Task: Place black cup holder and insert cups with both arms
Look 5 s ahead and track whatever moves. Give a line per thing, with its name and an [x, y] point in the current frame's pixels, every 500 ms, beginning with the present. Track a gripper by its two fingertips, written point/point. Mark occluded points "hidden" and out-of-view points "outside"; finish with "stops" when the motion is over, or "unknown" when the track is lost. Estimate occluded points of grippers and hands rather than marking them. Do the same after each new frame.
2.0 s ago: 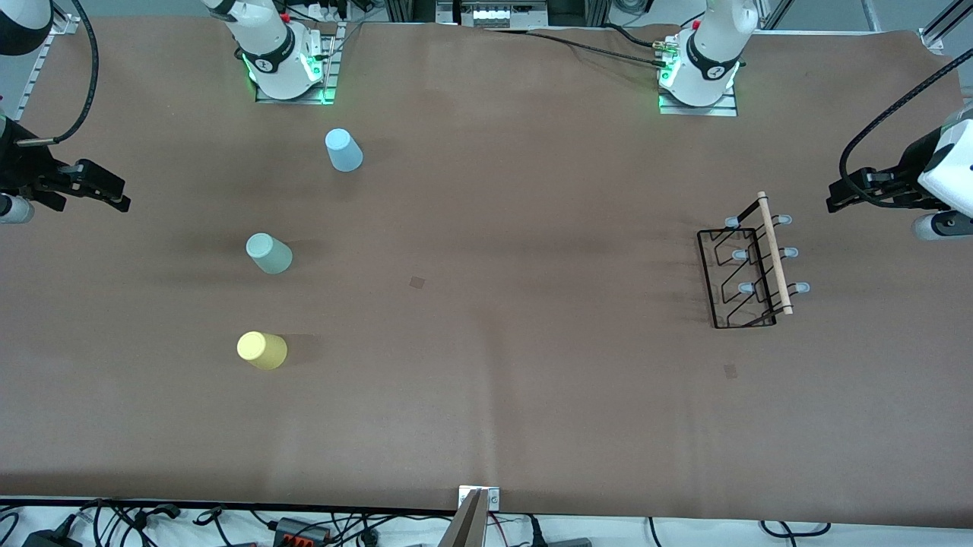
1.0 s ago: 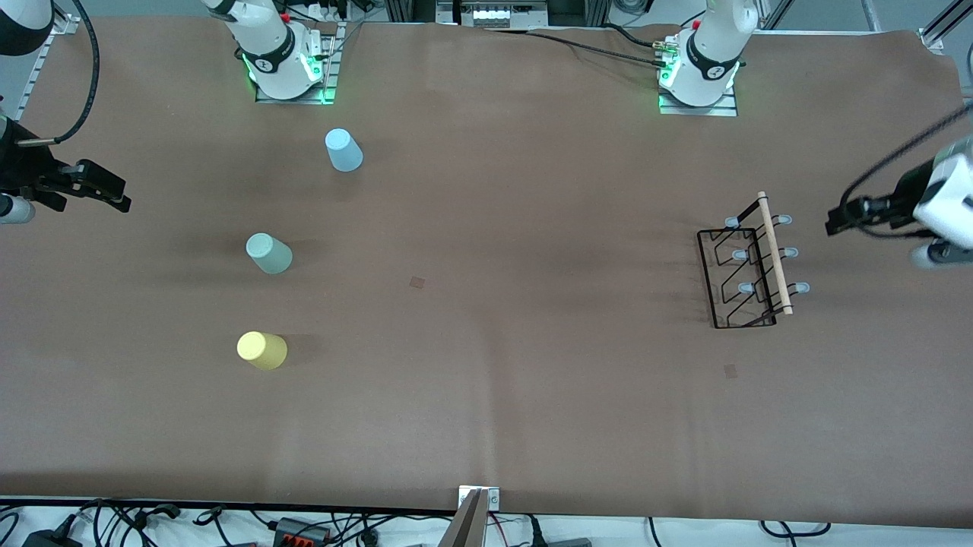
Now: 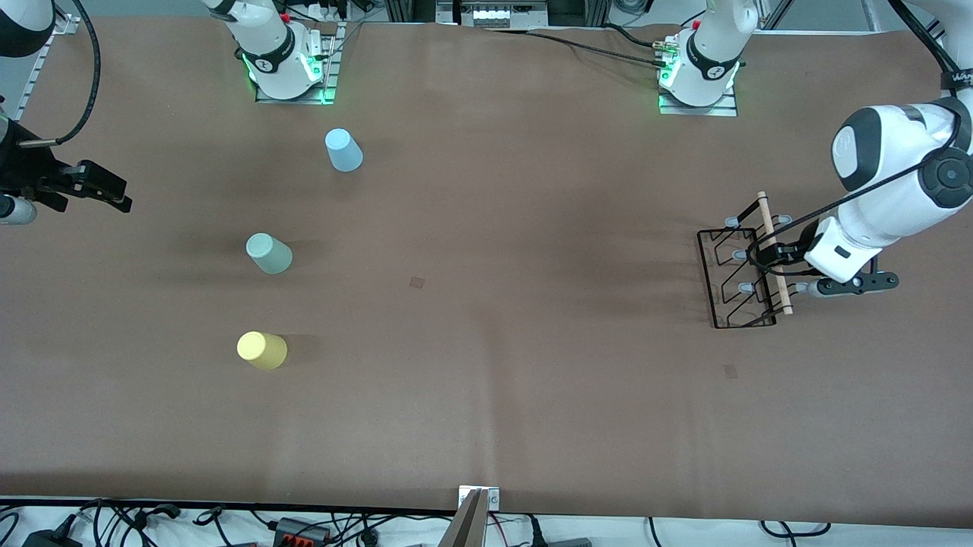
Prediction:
black wire cup holder with wooden handle: [750, 267] [750, 267] [752, 267] [737, 265] [712, 261] [641, 241] [539, 234] [512, 230] [489, 240] [483, 247] [483, 249]
robot's left gripper: [762, 268]/[807, 263] [759, 266]/[795, 262] [770, 265]/[787, 262] [770, 261]/[778, 260] [738, 256]/[747, 256] [645, 232]/[653, 232] [548, 221]/[556, 221] [506, 212]/[515, 212] [476, 222]/[484, 222] [475, 234]/[483, 233] [472, 238]/[484, 238]
robot's right gripper: [67, 207]/[126, 207] [68, 207]/[127, 208] [68, 207]/[127, 208] [71, 209]/[129, 210] [90, 221]/[146, 221] [167, 245]/[215, 242] [211, 261]/[254, 259] [223, 249]/[264, 247] [233, 252]/[273, 251] [241, 251]/[280, 251] [245, 249]/[284, 248]

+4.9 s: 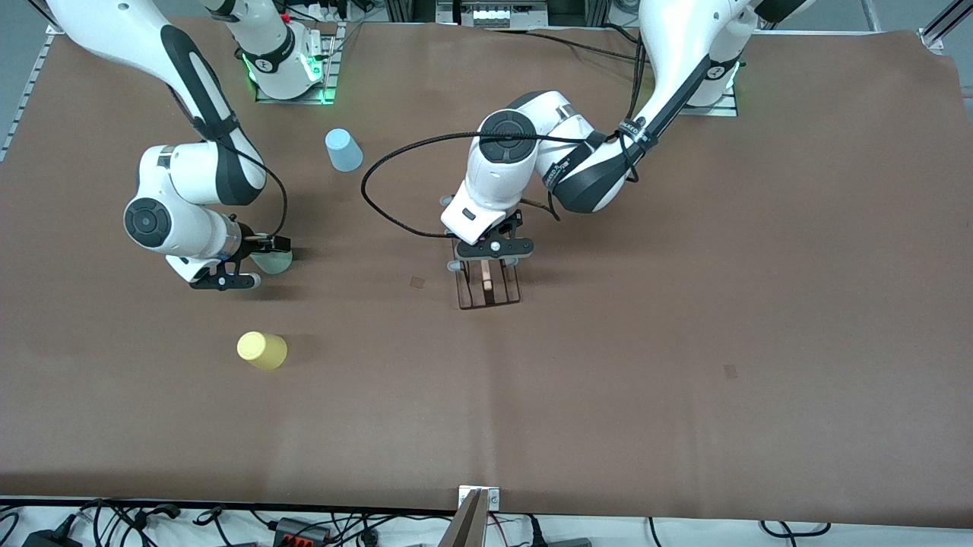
pale green cup: [269, 252] [269, 252] [275, 255] hidden hidden hidden hidden hidden hidden [453, 208] [453, 208]
robot's left gripper: [474, 237]/[483, 237] [496, 262]/[515, 259] [567, 279]/[588, 277] [666, 284]/[692, 285] [764, 271]/[803, 275] [821, 216]/[887, 221] [812, 216]/[876, 222] [805, 214]/[868, 221] [788, 220]/[851, 229] [771, 216]/[833, 227] [756, 214]/[817, 224]
robot's right gripper: [244, 249]/[283, 249] [249, 247]/[277, 247] [253, 250]/[284, 246] [349, 224]/[381, 217] [408, 199]/[440, 191] [424, 194]/[454, 187] [431, 195]/[460, 187] [433, 202]/[462, 195] [427, 204]/[468, 194] [431, 204]/[474, 196] [376, 223]/[423, 224]

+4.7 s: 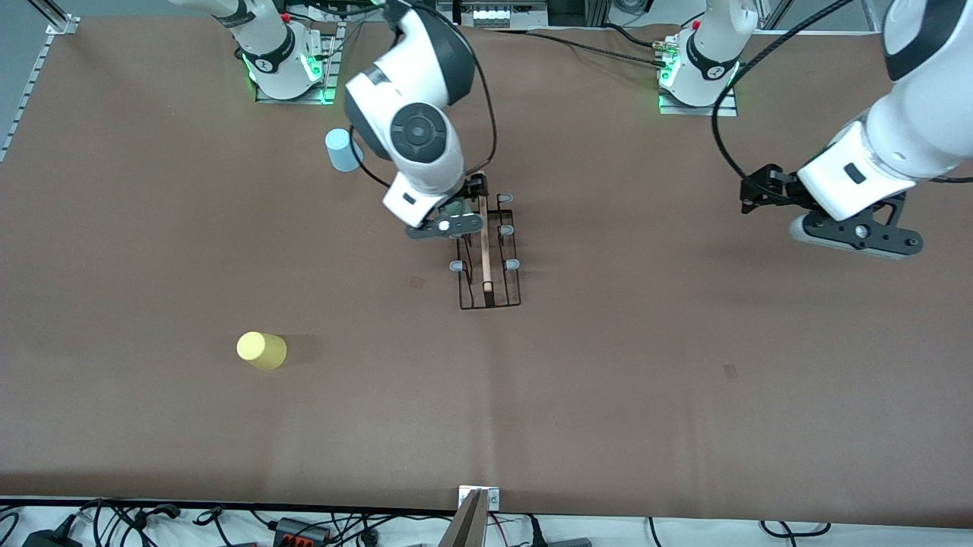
yellow cup: [261, 349] [261, 349] [261, 349] [262, 349] [262, 349] [263, 349] [263, 349] [264, 349] [280, 340] [343, 313] [418, 284]
robot's left gripper: [747, 209]/[809, 221] [760, 218]/[822, 227] [772, 227]/[833, 223] [807, 234]/[867, 226] [806, 231]/[866, 223] [800, 219]/[860, 212] stops
robot's right gripper: [425, 204]/[470, 198] [330, 244]/[377, 252] [255, 301]/[299, 314] [218, 339]/[262, 345] [232, 348]/[274, 352] [228, 353]/[270, 353] [238, 354]/[274, 355] [240, 350]/[275, 351] [248, 345]/[277, 345] [319, 317]/[353, 313] [404, 276]/[437, 273]

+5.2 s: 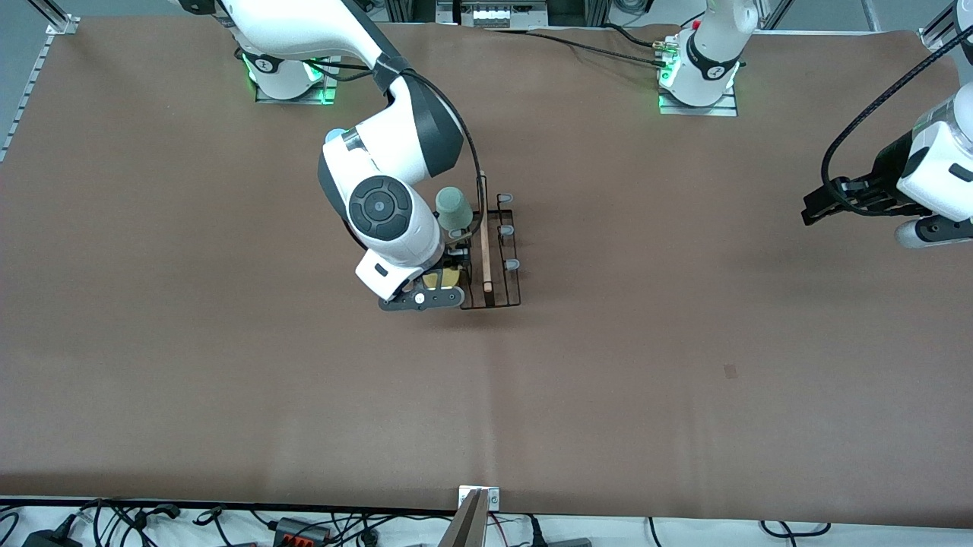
robot's right gripper: [420, 268]/[453, 266] [440, 263]/[473, 260] [438, 267]/[470, 264] [438, 272]/[469, 270] [436, 277]/[474, 275] [415, 285]/[462, 284] [355, 289]/[406, 293] [250, 293]/[304, 304] [130, 292]/[183, 306] [53, 261]/[112, 267] [64, 235]/[122, 241]

